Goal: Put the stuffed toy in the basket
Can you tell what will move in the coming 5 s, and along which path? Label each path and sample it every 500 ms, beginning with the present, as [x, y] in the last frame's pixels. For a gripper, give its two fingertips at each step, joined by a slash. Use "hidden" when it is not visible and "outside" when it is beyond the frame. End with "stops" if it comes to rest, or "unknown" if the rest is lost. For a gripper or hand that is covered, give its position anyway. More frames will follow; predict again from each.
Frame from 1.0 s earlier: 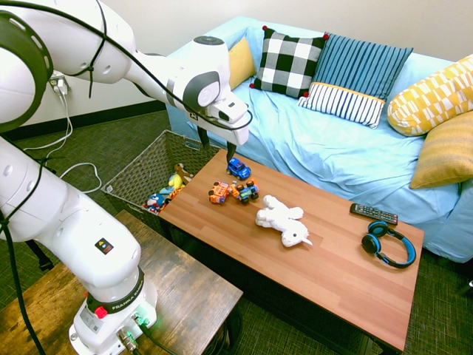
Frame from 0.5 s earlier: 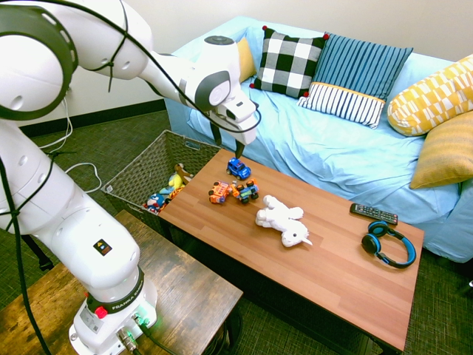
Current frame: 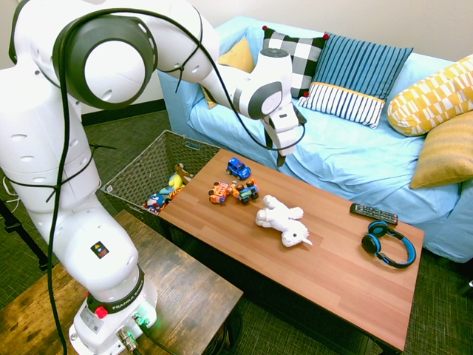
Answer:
white stuffed unicorn: [283, 221] [283, 221] [283, 221] [283, 221] [283, 219] [283, 215] [278, 208] [247, 181] [216, 154] [190, 136] [169, 137]
gripper: [280, 165]/[271, 149] [290, 186]/[290, 169] [291, 210]/[300, 194] [288, 229]/[297, 215] [284, 231]/[292, 217] [282, 229]/[288, 217] [286, 218]/[288, 210] [285, 169]/[285, 167] [232, 138]/[232, 136] [205, 137]/[203, 134] [174, 138]/[173, 135]

